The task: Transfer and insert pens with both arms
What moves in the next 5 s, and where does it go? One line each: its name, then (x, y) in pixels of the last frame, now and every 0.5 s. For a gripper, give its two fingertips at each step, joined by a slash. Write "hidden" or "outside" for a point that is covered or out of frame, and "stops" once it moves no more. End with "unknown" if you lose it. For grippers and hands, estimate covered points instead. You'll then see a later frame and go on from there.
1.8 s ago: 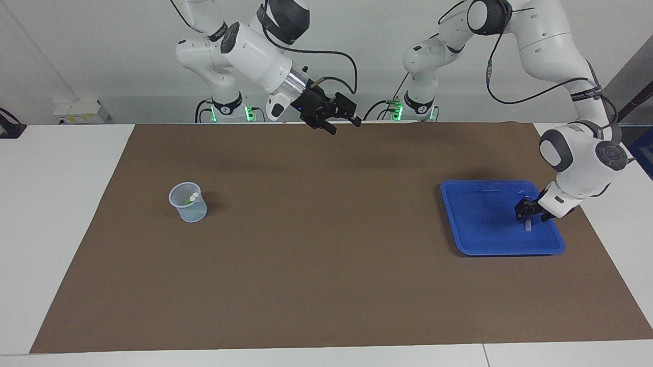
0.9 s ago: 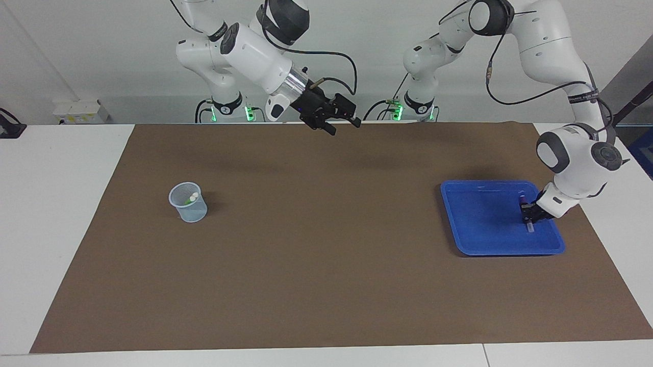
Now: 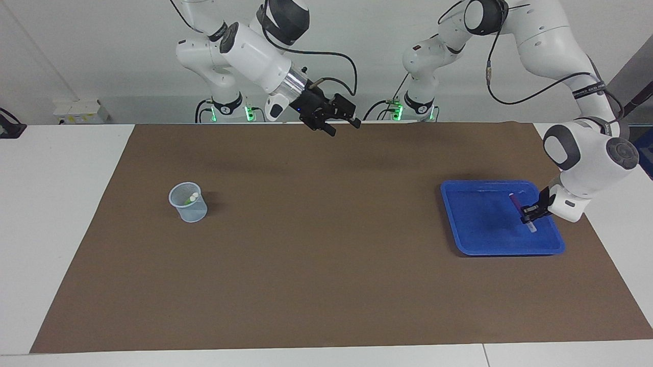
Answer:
purple pen: (523, 213) (510, 190) (498, 167) (469, 148) (434, 134) (422, 124) (417, 124) (416, 124) (415, 123) (415, 124) (407, 133)
robot's left gripper: (525, 221)/(530, 220) (517, 203)/(520, 200) (508, 174)/(507, 171) (476, 154)/(474, 150) (441, 139)/(440, 134) (429, 132)/(428, 127) (425, 131)/(424, 126) (423, 130)/(422, 126) (423, 130)/(422, 125) (423, 131)/(421, 126) (427, 134)/(420, 112)
robot's right gripper: (336, 134)/(359, 126) (336, 134)/(359, 126) (339, 131)/(362, 124) (350, 129)/(373, 120) (357, 124)/(379, 115) (378, 118)/(400, 107) (396, 116)/(419, 104) (401, 121)/(415, 114) (406, 122)/(410, 119) (405, 123)/(410, 121) (398, 132)/(403, 130)

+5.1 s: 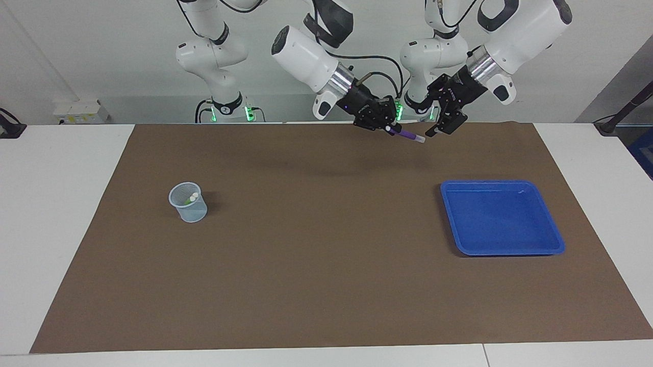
purple pen: (406, 135) (343, 151) (276, 157) (196, 164) (181, 187) (186, 195) (190, 202) stops
robot's left gripper: (428, 134)/(420, 110) (429, 132)/(432, 113) (456, 129)/(475, 122) (484, 132)/(511, 127) (499, 133)/(528, 127) (509, 133)/(538, 127) (518, 136)/(548, 131) (513, 149)/(543, 144) (496, 158)/(528, 154) stops
robot's right gripper: (395, 134)/(400, 131) (345, 153)/(351, 150) (266, 157)/(272, 154) (193, 165)/(199, 162) (181, 182)/(185, 178) (183, 187)/(188, 184) (175, 191)/(191, 178) (167, 191)/(192, 171) (178, 168)/(211, 154) (191, 163)/(226, 153) (185, 165)/(220, 156)

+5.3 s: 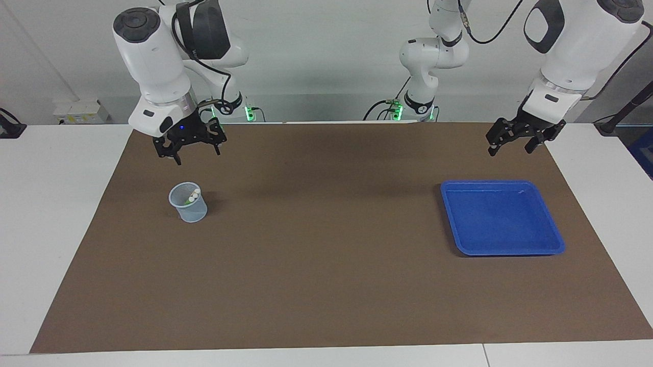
robot's right gripper: (181, 162)/(217, 153) (181, 157)/(217, 149) (180, 157)/(216, 149) (177, 157)/(213, 149) (177, 156)/(213, 149) (179, 153)/(215, 149) (175, 149)/(212, 146) (175, 149)/(212, 146) (176, 149)/(212, 145) (173, 148)/(210, 144) (148, 147)/(185, 146)

